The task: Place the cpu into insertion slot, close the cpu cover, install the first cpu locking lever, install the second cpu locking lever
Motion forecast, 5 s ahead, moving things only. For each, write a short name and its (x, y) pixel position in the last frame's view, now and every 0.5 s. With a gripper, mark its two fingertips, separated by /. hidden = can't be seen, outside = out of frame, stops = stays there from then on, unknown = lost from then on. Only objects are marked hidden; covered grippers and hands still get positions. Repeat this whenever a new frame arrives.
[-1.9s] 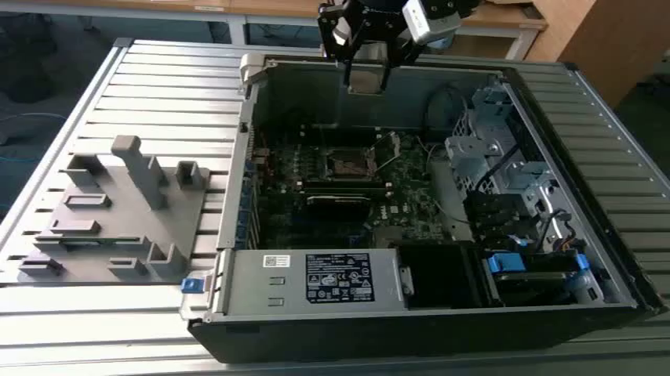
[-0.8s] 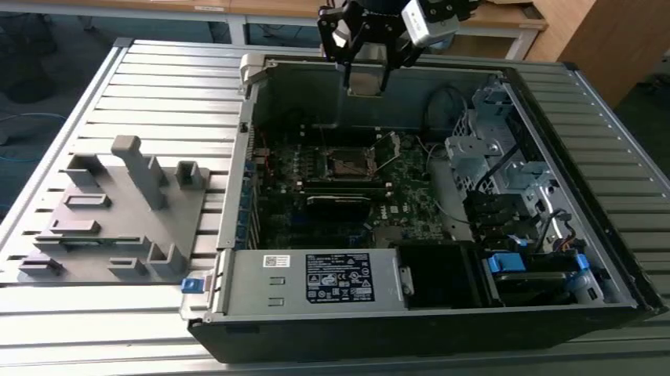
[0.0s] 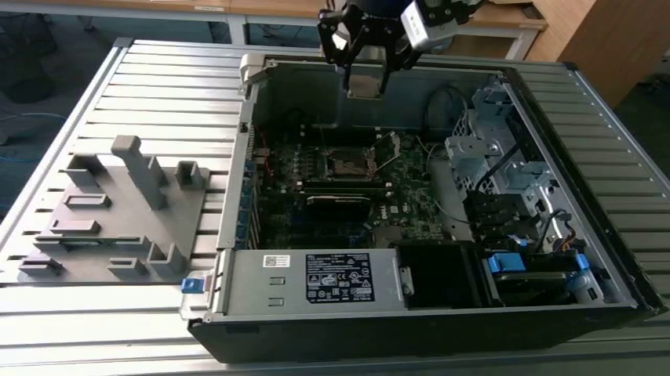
silver square CPU: (364, 87) (364, 88) (363, 90) (363, 91) (363, 93) (362, 96) (362, 100) stops
gripper: (378, 90)/(347, 88) (378, 91)/(347, 89) (378, 93)/(347, 92) (378, 93)/(347, 92) (377, 95)/(347, 94) (377, 99)/(346, 98) (376, 104)/(346, 103) stops

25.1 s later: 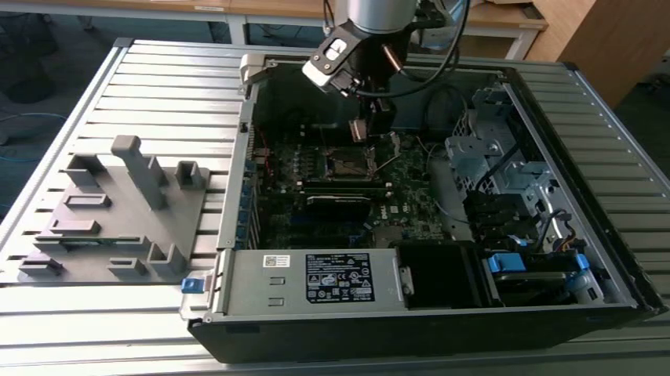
silver square CPU: (362, 129) (362, 131) (362, 132) (362, 133) (361, 135) (361, 137) (359, 138) (358, 140) stops
gripper: (373, 142)/(367, 122) (372, 144)/(368, 124) (372, 146)/(368, 125) (372, 146)/(368, 126) (371, 148)/(368, 128) (369, 151)/(367, 131) (367, 152)/(364, 132) (366, 155)/(364, 135) stops

